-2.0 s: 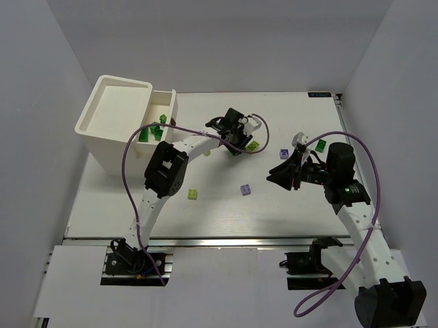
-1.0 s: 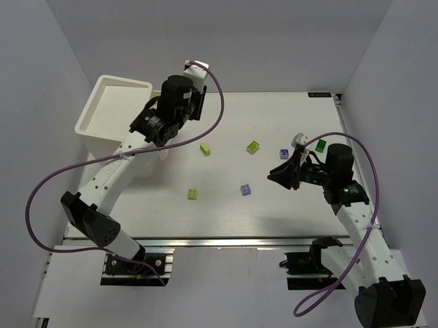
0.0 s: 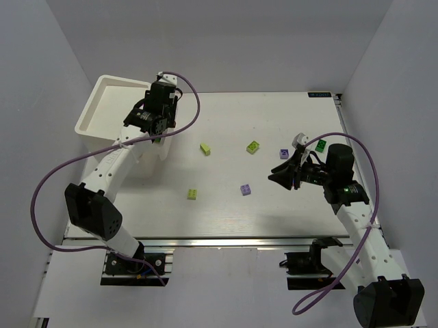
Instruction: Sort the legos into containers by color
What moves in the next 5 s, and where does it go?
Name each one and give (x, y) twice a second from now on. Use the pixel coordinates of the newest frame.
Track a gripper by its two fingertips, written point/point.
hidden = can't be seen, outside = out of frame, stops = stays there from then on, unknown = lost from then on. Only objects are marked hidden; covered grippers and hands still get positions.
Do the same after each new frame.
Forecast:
dark green lego brick: (320, 146) (320, 146) hidden (320, 146) (320, 146) (320, 146) (315, 148) (282, 141) (227, 132) (175, 127) (155, 120)
robot's left gripper: (150, 115)/(164, 118) (189, 132)/(191, 132) (201, 169)/(203, 170) (202, 176)/(205, 178) (204, 177)/(207, 179) (205, 178)/(208, 180) (205, 178)/(208, 180) (204, 171)/(208, 173) (186, 158)/(191, 160) (164, 156)/(170, 156) (160, 160)/(166, 161)
robot's right gripper: (268, 176)/(271, 170) (276, 167)/(282, 162) (296, 141)/(313, 141) (310, 143)/(330, 145) (313, 142)/(332, 144) (315, 145)/(327, 147) (313, 146)/(320, 147) (286, 141)/(292, 139) (227, 133)/(230, 127) (175, 133)/(177, 126) (151, 126)/(155, 120)

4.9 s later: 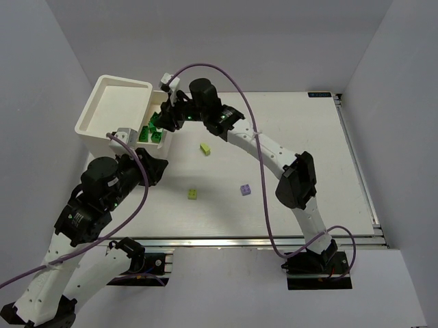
white drawer with brown handle: (157, 120) (157, 120) (157, 120) (157, 120) (157, 120) (156, 120) (152, 120) (146, 119) (140, 118) (137, 118) (136, 118)
robot's left gripper: (161, 159)/(167, 160) (160, 162)/(166, 163) (168, 162)/(168, 162) (179, 151)/(179, 151) (171, 135)/(172, 135) (165, 129)/(171, 129) (163, 127)/(171, 128) (151, 127)/(161, 128) (147, 126)/(158, 128) (145, 126)/(157, 129) (158, 124)/(160, 125)
robot's right gripper: (153, 124)/(157, 117) (148, 130)/(156, 118) (190, 120)/(190, 120) (236, 179)/(236, 179) (246, 170)/(246, 170) stops

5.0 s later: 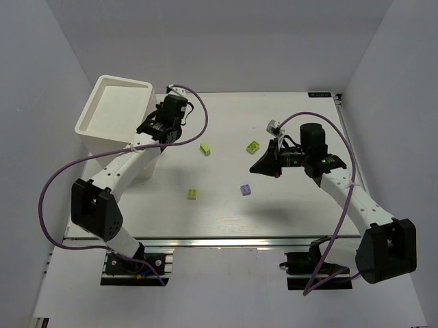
robot's left gripper: (159, 124)/(161, 125) (164, 135)/(170, 138) (157, 135)/(163, 139) (154, 134)/(160, 138) (153, 133)/(159, 137) (154, 132)/(160, 135) (154, 131)/(158, 134) (153, 131)/(158, 134) (154, 132)/(157, 137) stops

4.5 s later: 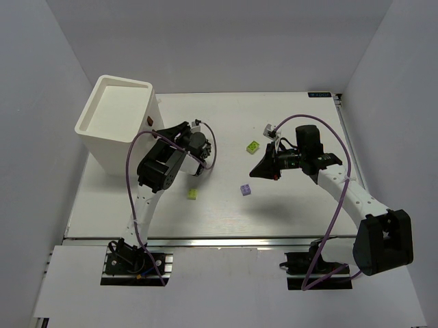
white drawer with brown handle: (142, 131) (142, 131) (142, 131) (144, 132) (152, 133) (160, 135) stops
robot's left gripper: (157, 131)/(158, 138) (155, 130)/(156, 137) (155, 133)/(155, 134) (158, 130)/(158, 130) (170, 128)/(170, 128) (179, 129)/(179, 129) (185, 127)/(186, 132) (190, 128)/(190, 136) (210, 125)/(212, 136) (220, 109)/(228, 118) (220, 100)/(237, 101)
robot's right gripper: (249, 174)/(249, 174) (249, 174)/(249, 174) (249, 173)/(249, 173) (249, 173)/(249, 173) (249, 173)/(249, 173) (251, 172)/(251, 172) (253, 172)/(255, 167) (266, 155)/(274, 146) (276, 140)/(286, 126) (280, 132)/(288, 115) (288, 139)/(292, 113)

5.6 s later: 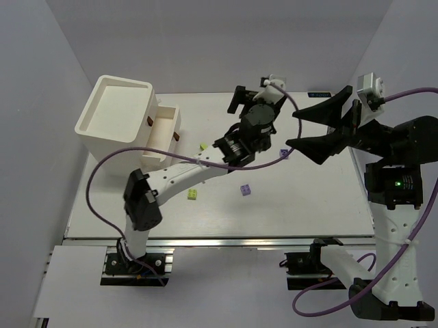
lime green lego brick: (192, 194) (192, 194) hidden hidden hidden hidden hidden hidden hidden (160, 153) (160, 153)
robot's left gripper: (236, 91)/(262, 95) (225, 143)/(248, 152) (201, 183)/(219, 185) (185, 202)/(207, 204) (181, 196)/(202, 200) (186, 195)/(198, 197) (193, 190)/(201, 192) (186, 155)/(195, 157) (157, 143)/(166, 144) (148, 138)/(166, 140) (178, 153)/(191, 154)
robot's right gripper: (286, 138)/(292, 112) (286, 134)/(291, 125) (270, 163)/(278, 155) (268, 169)/(273, 163) (268, 170)/(273, 164) (268, 170)/(273, 164) (268, 170)/(273, 164) (268, 170)/(273, 164) (268, 170)/(273, 164) (267, 170)/(273, 164) (259, 175)/(269, 164)

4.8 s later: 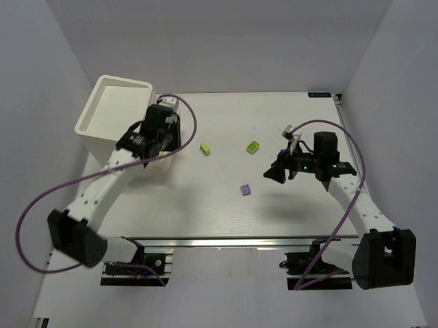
lime green lego brick: (253, 147) (253, 147) (253, 147) (253, 147) (253, 147) (253, 147) (226, 135) (179, 129) (154, 146) (152, 143) (155, 152)
robot's left gripper: (174, 142)/(180, 142) (185, 169)/(198, 171) (183, 174)/(196, 178) (180, 171)/(194, 175) (179, 169)/(193, 173) (179, 169)/(193, 174) (182, 170)/(195, 176) (177, 164)/(190, 169) (169, 170)/(182, 176) (167, 174)/(181, 179) (168, 175)/(181, 180)
robot's right gripper: (263, 174)/(270, 166) (256, 162)/(269, 153) (249, 147)/(264, 146) (248, 144)/(265, 148) (246, 145)/(263, 149) (249, 147)/(258, 149) (239, 147)/(245, 147) (179, 136)/(181, 130) (153, 153)/(155, 147) (152, 149)/(155, 143) (152, 150)/(157, 140)

